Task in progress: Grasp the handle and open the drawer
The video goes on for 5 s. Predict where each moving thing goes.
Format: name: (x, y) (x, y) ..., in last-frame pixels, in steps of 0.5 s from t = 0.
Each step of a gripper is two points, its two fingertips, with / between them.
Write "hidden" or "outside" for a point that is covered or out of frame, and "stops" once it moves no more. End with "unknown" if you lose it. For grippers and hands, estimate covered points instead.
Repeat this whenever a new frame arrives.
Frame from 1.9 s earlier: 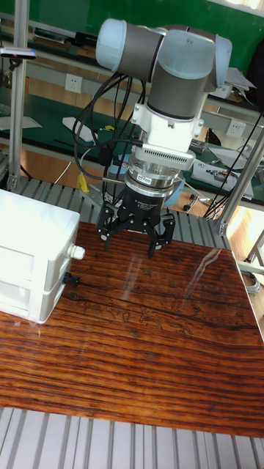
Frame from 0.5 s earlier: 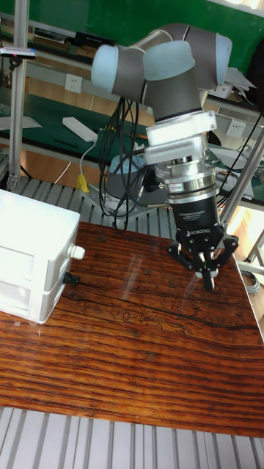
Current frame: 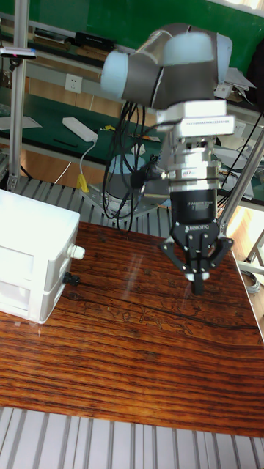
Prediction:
black two-finger gripper: (196, 294)/(200, 294) (154, 263)/(158, 264) (140, 243)/(144, 244) (139, 236)/(143, 237) (139, 235)/(143, 236) (149, 238)/(154, 239) (154, 241)/(159, 242) (147, 243)/(152, 244) (139, 244)/(143, 245) stops

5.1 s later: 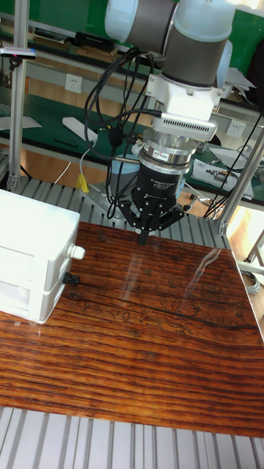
black two-finger gripper: (139, 244)/(144, 245) (134, 244)/(138, 245) (129, 244)/(133, 244) (116, 241)/(123, 240) (97, 242)/(109, 237) (85, 246)/(100, 240) (77, 251)/(91, 244) (76, 255)/(89, 246) (75, 258)/(87, 249) (73, 260)/(85, 250) (72, 260)/(83, 251)

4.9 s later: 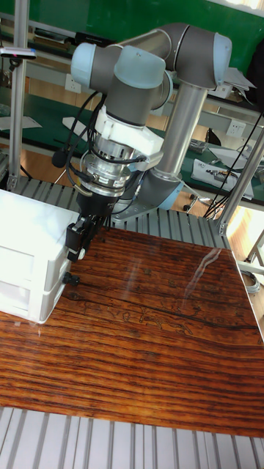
white drawer with white knob: (21, 242) (22, 243) (22, 243) (22, 243) (23, 243) (23, 243) (26, 242) (31, 241) (35, 242) (37, 243) (40, 244)
white plastic drawer cabinet: (20, 254) (20, 254) (20, 254) (20, 254) (21, 254) (21, 254) (23, 253) (25, 252) (28, 252) stops
black two-finger gripper: (72, 260)/(84, 251) (73, 260)/(82, 252) (73, 260)/(80, 254) (74, 261)/(80, 255) (74, 261)/(81, 255) (75, 262)/(82, 256) (79, 261)/(85, 255) (83, 261)/(90, 255) (87, 264)/(94, 258) (89, 266)/(96, 260) (92, 266)/(99, 261)

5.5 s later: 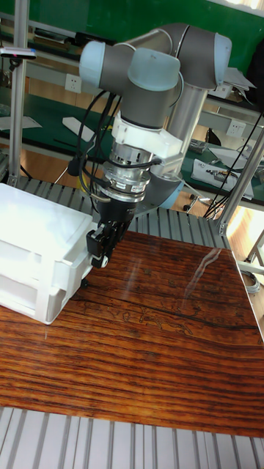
white drawer with white knob: (43, 244) (44, 245) (46, 246) (47, 247) (49, 248) (52, 250) (56, 252) (60, 255) (63, 256) (64, 256) (66, 257)
white plastic drawer cabinet: (31, 252) (32, 252) (32, 253) (33, 253) (33, 253) (34, 253) (35, 253) (36, 254) stops
black two-finger gripper: (96, 267)/(103, 261) (97, 269)/(104, 263) (98, 270)/(105, 265) (100, 272)/(107, 266) (103, 274)/(109, 268) (106, 276)/(112, 270) (110, 279)/(116, 273) (114, 282)/(120, 276) (117, 284)/(123, 278) (118, 283)/(125, 277) (121, 284)/(127, 277)

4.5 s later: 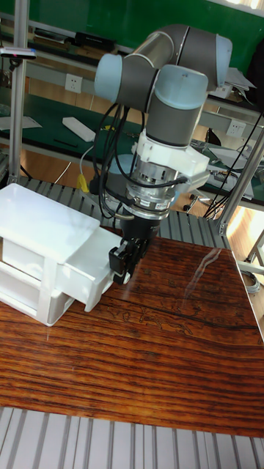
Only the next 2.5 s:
white drawer with white knob: (64, 256) (66, 257) (69, 258) (70, 259) (72, 260) (73, 261)
black two-finger gripper: (118, 283)/(125, 277) (121, 284)/(127, 277) (123, 284)/(130, 278) (125, 286)/(132, 280) (127, 287)/(133, 281) (128, 288)/(134, 282)

